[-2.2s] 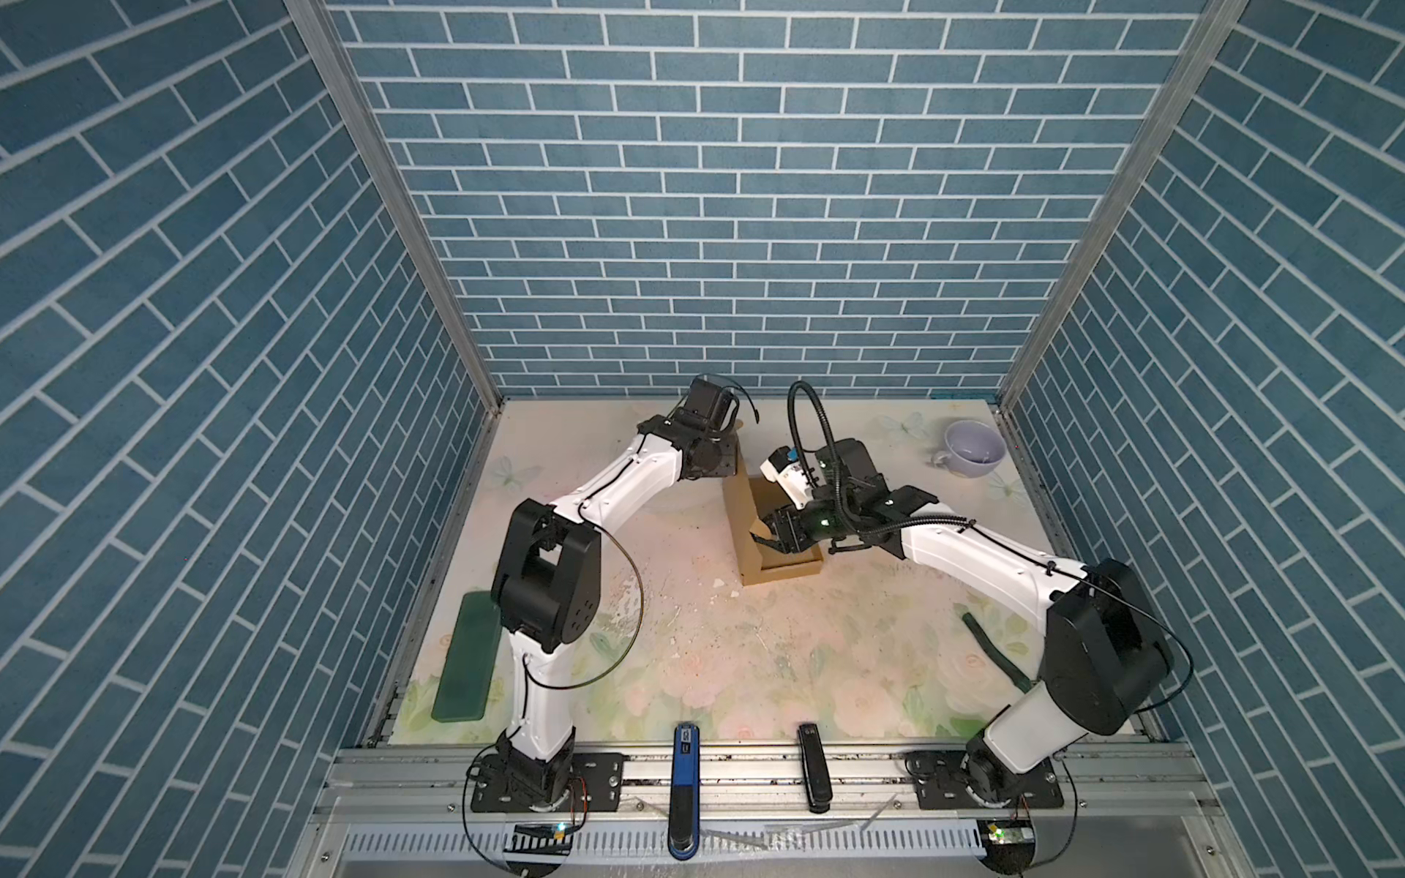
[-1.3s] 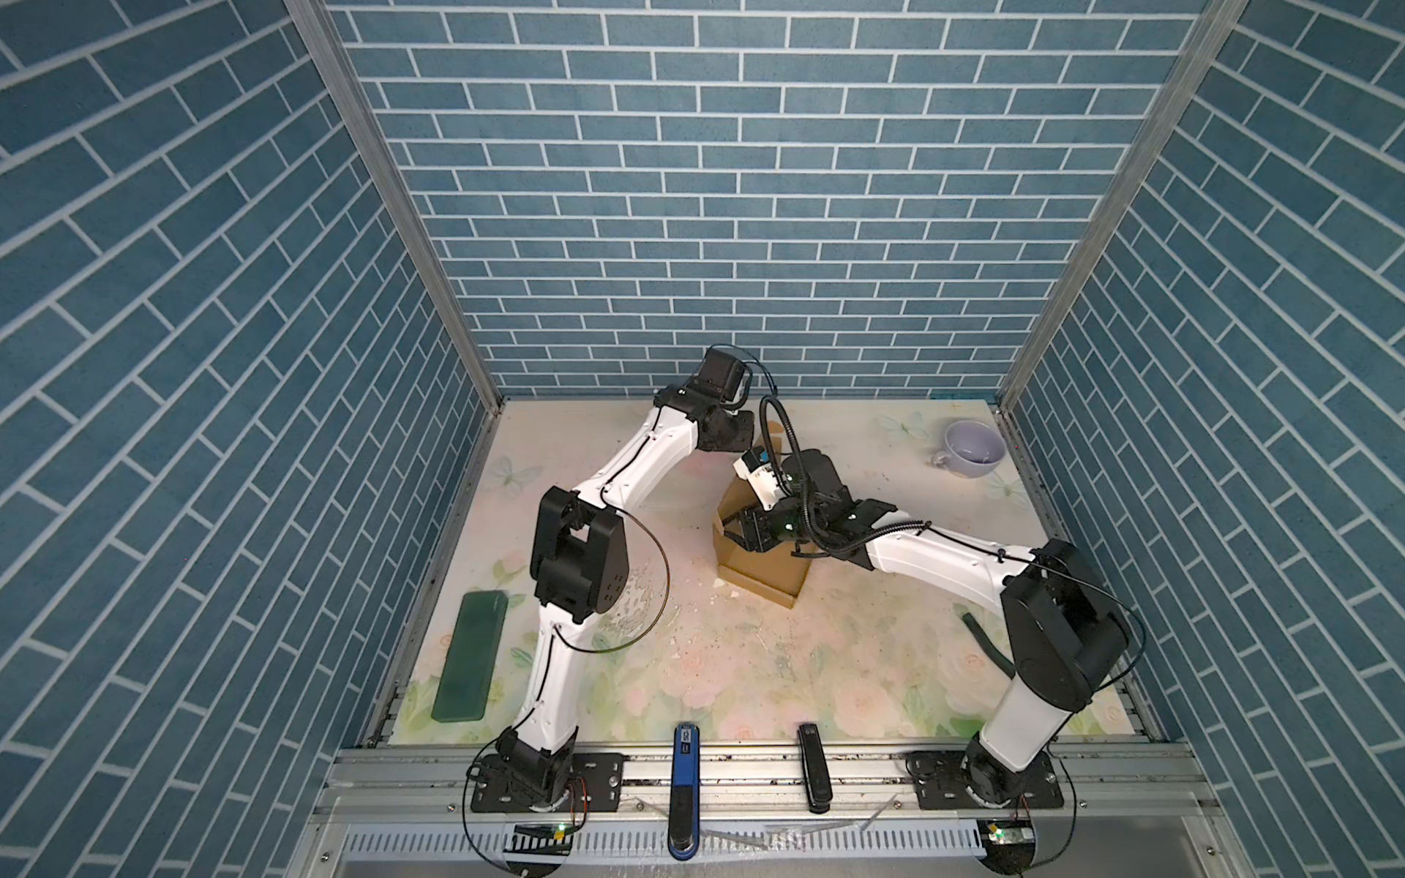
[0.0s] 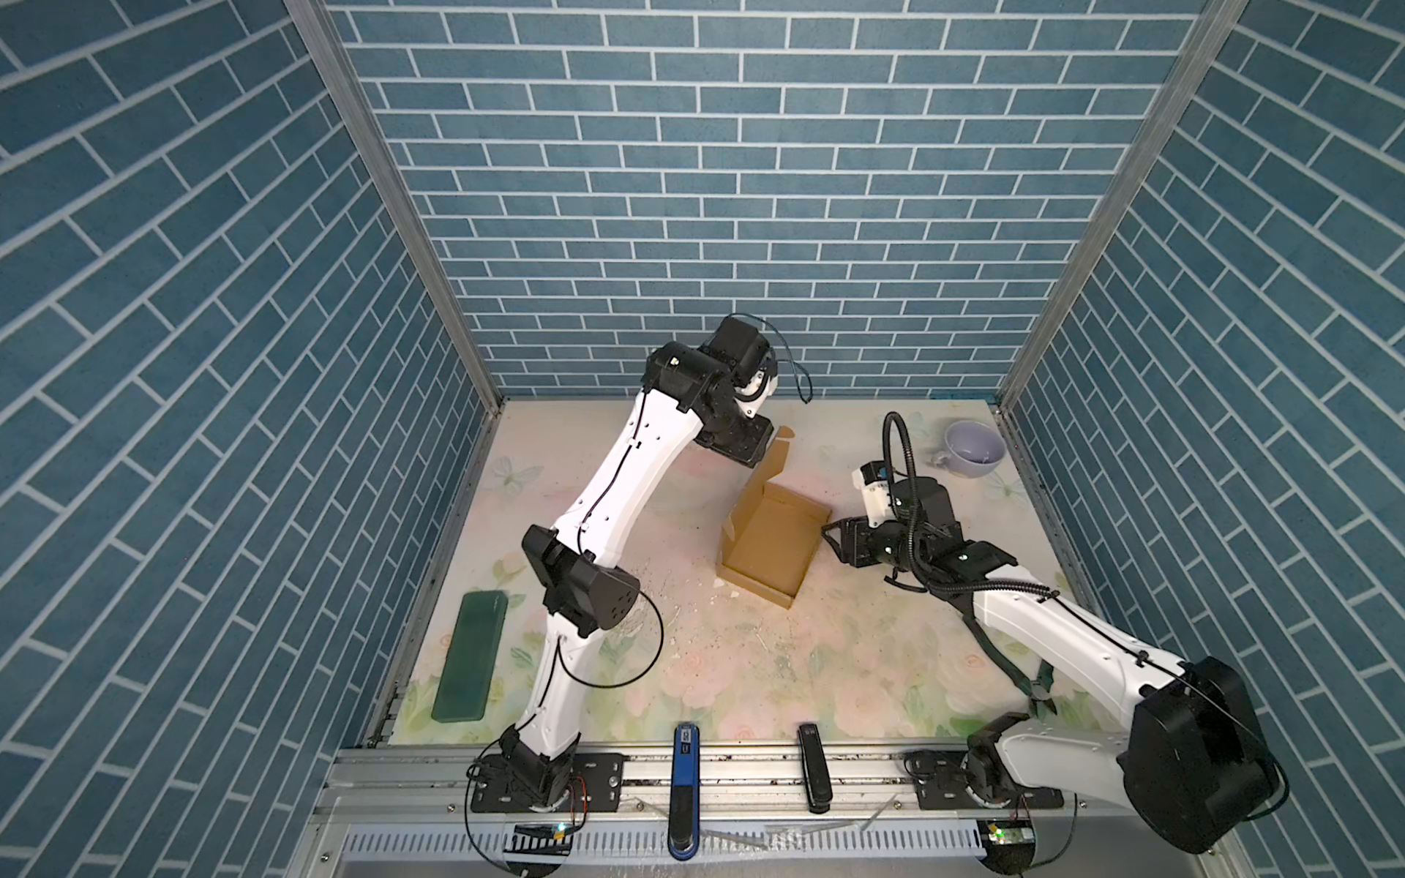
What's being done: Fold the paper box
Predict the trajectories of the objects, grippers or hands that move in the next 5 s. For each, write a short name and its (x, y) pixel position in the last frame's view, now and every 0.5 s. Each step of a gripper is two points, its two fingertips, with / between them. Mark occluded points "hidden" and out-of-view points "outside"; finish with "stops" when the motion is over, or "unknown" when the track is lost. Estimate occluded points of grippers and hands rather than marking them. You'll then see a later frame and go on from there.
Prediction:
robot's left gripper: (732, 444)/(760, 456) (745, 470)/(766, 483) (751, 476)/(754, 478) (749, 471)/(750, 472) (775, 481)/(775, 482) (781, 487)/(781, 488) (784, 475)/(786, 491) (771, 431)/(782, 457) (695, 449)/(718, 469) (663, 494)/(686, 509) (670, 501)/(692, 515)
robot's right gripper: (824, 530)/(848, 527) (837, 531)/(861, 529) (839, 532)/(863, 531) (843, 531)/(868, 530) (850, 525)/(876, 525) (854, 524)/(880, 524) (856, 519)/(883, 519) (856, 503)/(883, 498) (850, 513)/(875, 505) (840, 509)/(863, 501) (836, 502)/(851, 496)

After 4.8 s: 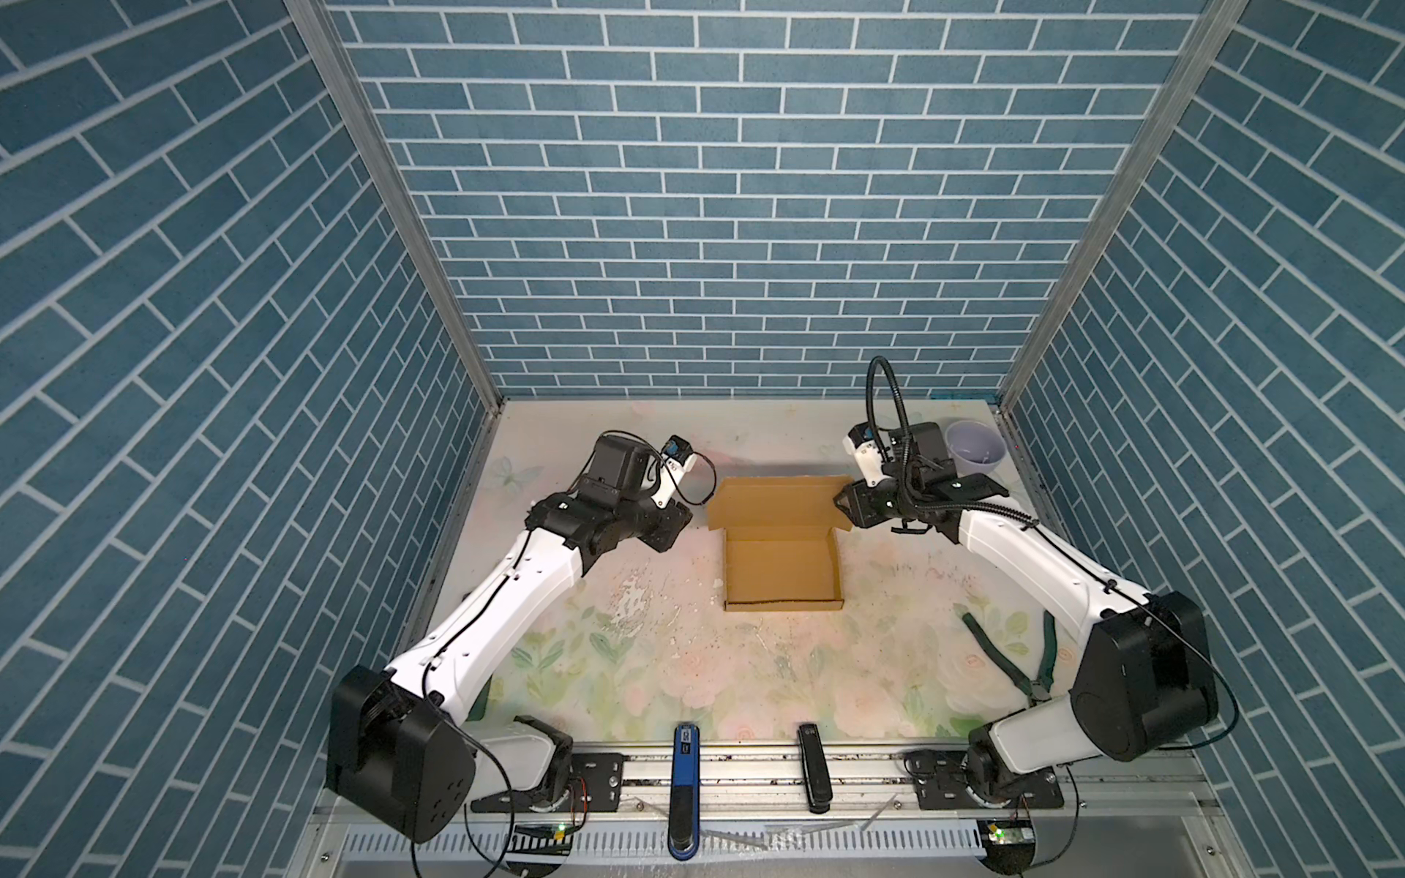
robot's left gripper: (667, 503)/(690, 517) (678, 505)/(699, 519) (693, 497)/(714, 509) (708, 488)/(723, 497) (719, 489)/(726, 493) (726, 491)/(731, 493) (719, 485)/(725, 488) stops

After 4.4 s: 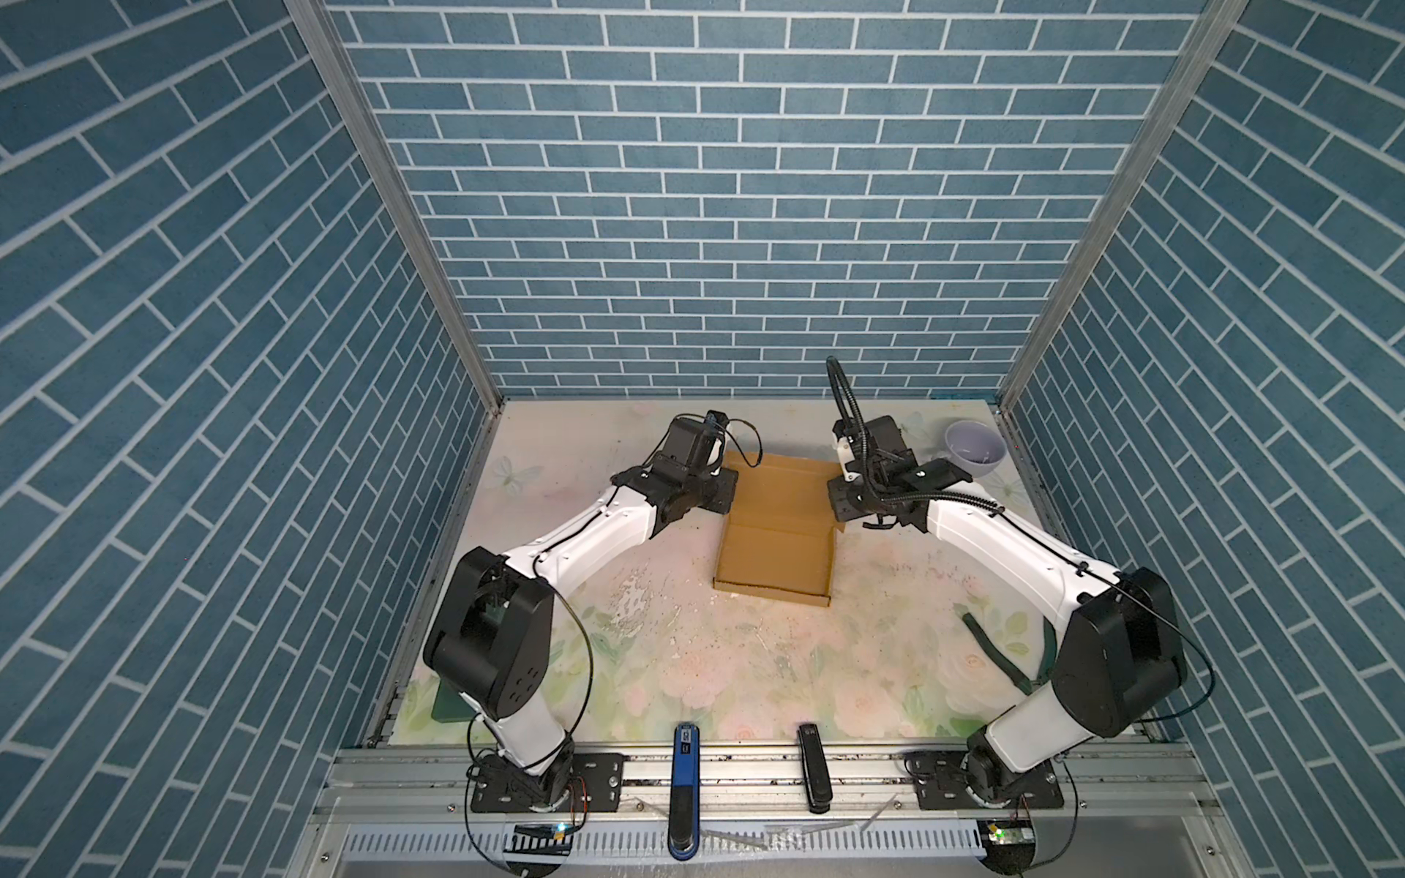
brown cardboard box: (777, 529) (773, 531) (768, 533) (762, 536) (757, 547) (756, 557) (752, 562) (745, 562) (746, 561) (754, 565) (762, 573)
robot's left gripper: (725, 481)/(726, 481) (717, 482)/(718, 482) (718, 487)/(719, 487) (710, 494)/(711, 494) (706, 511)/(707, 511) (705, 527)/(706, 527) (699, 543)/(700, 543) (697, 559)/(698, 559) (697, 574)/(698, 575) (697, 587)/(699, 588) (698, 587)/(700, 587)
robot's right gripper: (836, 495)/(844, 493) (833, 497)/(841, 496) (829, 500)/(832, 500) (820, 504)/(823, 504) (817, 522)/(819, 522) (816, 535)/(818, 535) (811, 551)/(814, 551) (808, 568)/(811, 567) (805, 579)/(810, 578) (799, 595)/(811, 592) (801, 619)/(818, 613)

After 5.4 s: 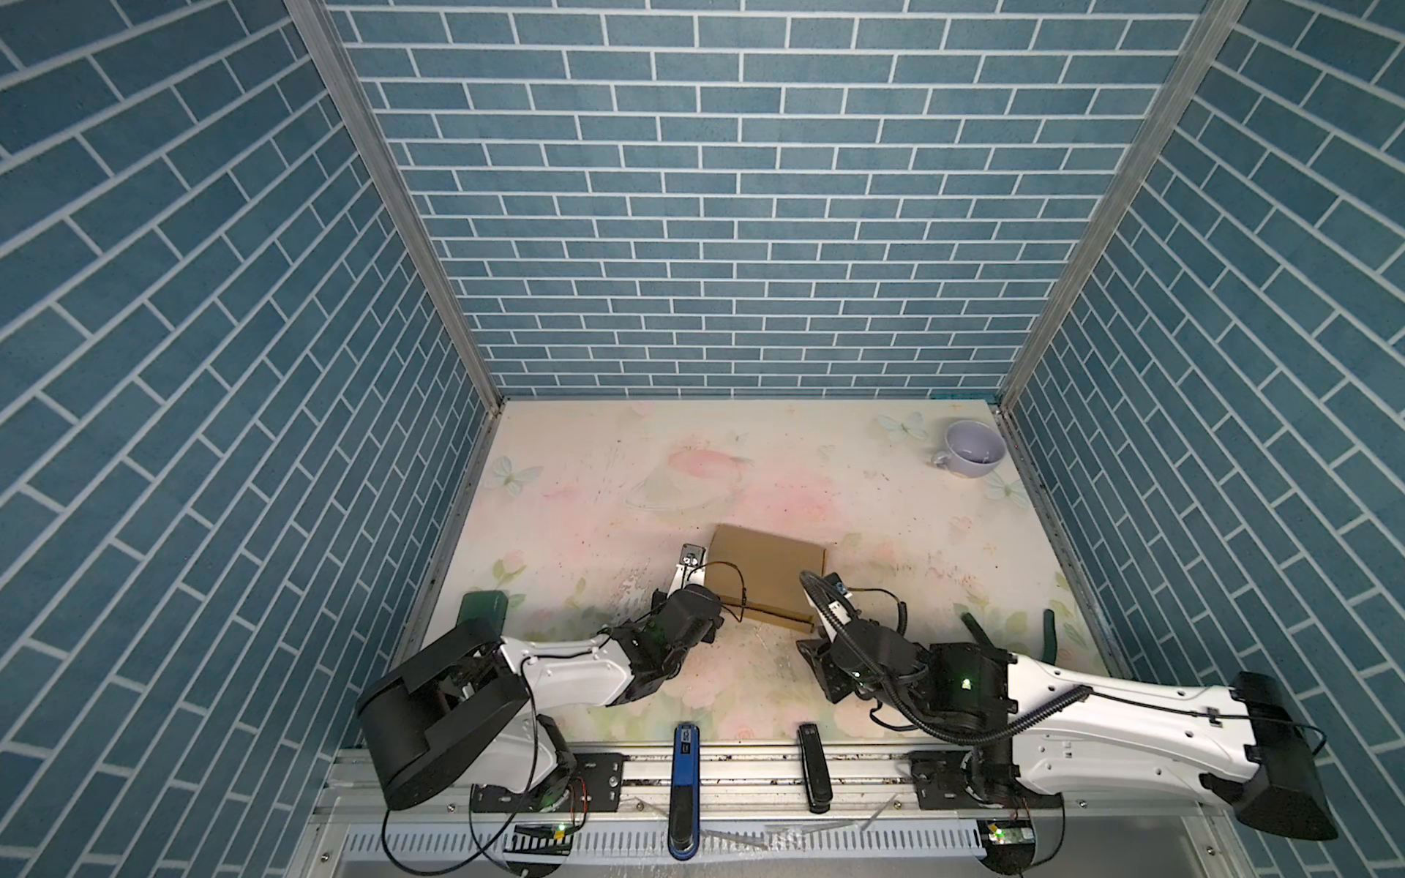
robot's left gripper: (700, 588)/(701, 588) (699, 588)/(701, 589) (697, 591)/(701, 592) (689, 597)/(697, 599) (680, 597)/(691, 600) (649, 599)/(667, 602) (655, 579)/(681, 586) (665, 561)/(690, 567) (692, 556)/(715, 563) stops
robot's right gripper: (799, 646)/(818, 633) (789, 621)/(810, 604) (777, 602)/(798, 589) (769, 598)/(789, 586) (765, 601)/(784, 591) (769, 604)/(785, 595) (778, 610)/(794, 602) (786, 606)/(802, 599) (805, 593)/(823, 588) (820, 593)/(839, 590) (819, 588)/(840, 588)

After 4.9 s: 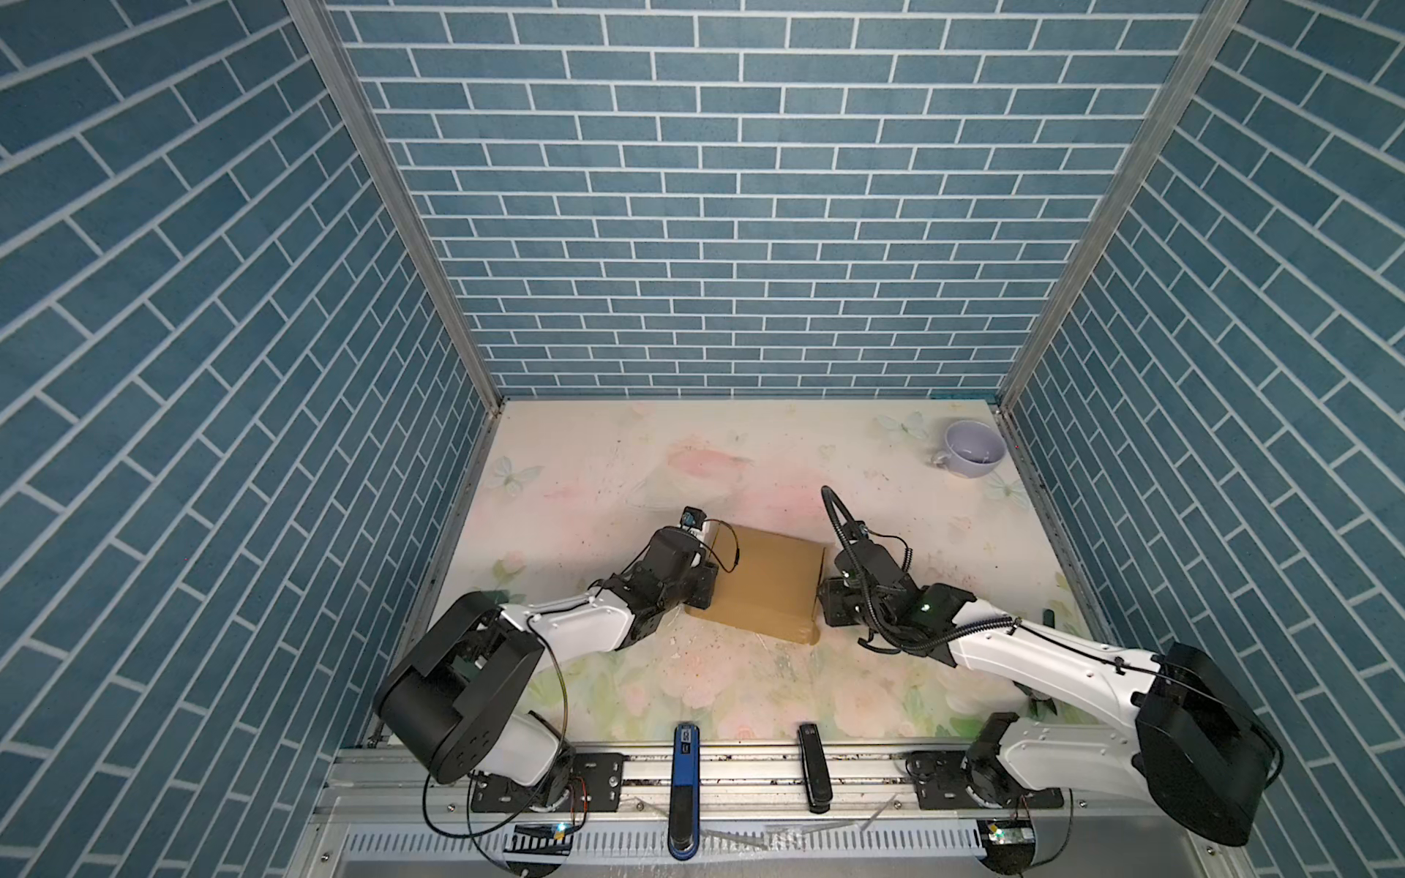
robot's left gripper: (696, 564)/(716, 570) (688, 526)/(710, 532) (682, 540)/(701, 545) (693, 549)/(708, 554) stops
robot's right gripper: (819, 590)/(840, 589) (820, 585)/(840, 585) (819, 579)/(839, 581) (817, 576)/(837, 578) (817, 575)/(837, 576) (819, 572)/(839, 574) (819, 576)/(849, 583) (810, 573)/(841, 585) (809, 554)/(837, 568) (810, 547)/(837, 564) (795, 552)/(818, 573)

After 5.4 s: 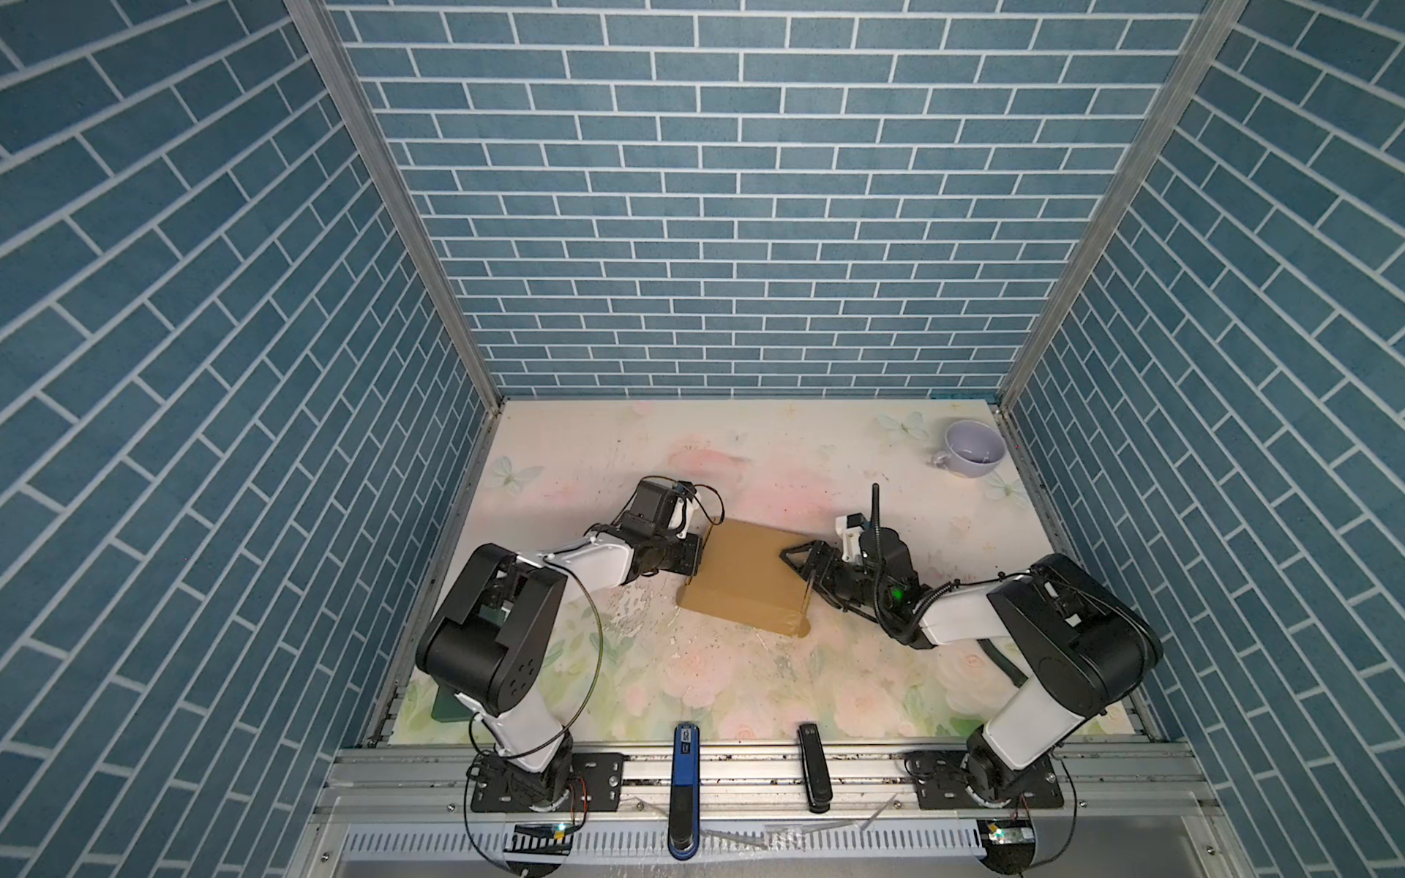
brown cardboard box: (749, 577) (751, 573) (749, 568) (752, 563) (753, 565) (764, 559) (784, 536) (793, 519) (797, 504) (803, 490) (807, 480)
robot's left gripper: (696, 553)/(703, 554) (692, 551)/(705, 553) (690, 547)/(706, 551) (691, 546)/(707, 549) (694, 538)/(714, 543) (668, 496)/(696, 501) (705, 496)/(728, 496) (728, 465)/(745, 462) (736, 457)/(748, 451) (738, 435)/(744, 425) (742, 426)/(748, 417)
robot's right gripper: (783, 553)/(803, 574) (775, 541)/(792, 559) (773, 535)/(788, 552) (775, 531)/(786, 544) (779, 535)/(788, 545) (782, 535)/(791, 543) (815, 483)/(823, 489) (811, 481)/(818, 487) (815, 468)/(821, 474) (820, 451)/(823, 455) (828, 443)/(830, 447)

